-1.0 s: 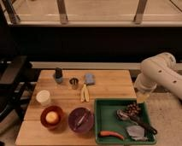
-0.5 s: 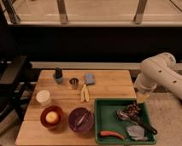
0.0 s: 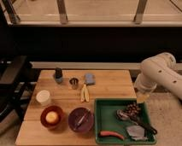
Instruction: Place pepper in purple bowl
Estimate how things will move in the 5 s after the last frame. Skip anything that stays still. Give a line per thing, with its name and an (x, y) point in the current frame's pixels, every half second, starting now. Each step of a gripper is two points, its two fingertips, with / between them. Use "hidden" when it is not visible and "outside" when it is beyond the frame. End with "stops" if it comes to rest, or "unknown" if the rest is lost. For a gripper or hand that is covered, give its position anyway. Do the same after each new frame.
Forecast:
robot's right gripper: (140, 103)/(135, 87) (140, 103)/(135, 87) (140, 103)/(135, 87) (138, 104)/(131, 88) (134, 108)/(125, 92) (126, 114)/(119, 97) (124, 116)/(116, 99) (117, 122)/(110, 105) (114, 127)/(107, 109) (113, 130)/(107, 113) (112, 133)/(108, 116)

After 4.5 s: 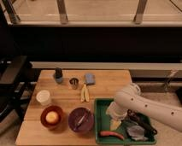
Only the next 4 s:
red-orange chili pepper: (112, 134) (112, 134) (112, 134) (111, 131) (113, 128) (112, 119) (111, 109) (94, 112) (80, 114)
robot's right gripper: (113, 130)/(107, 113) (112, 133)/(108, 116) (113, 136)/(109, 119) (112, 134)/(109, 124) (113, 128)/(112, 124) (119, 116)/(118, 111) (112, 109)/(111, 105) (92, 113)/(89, 107) (86, 119)/(79, 105)

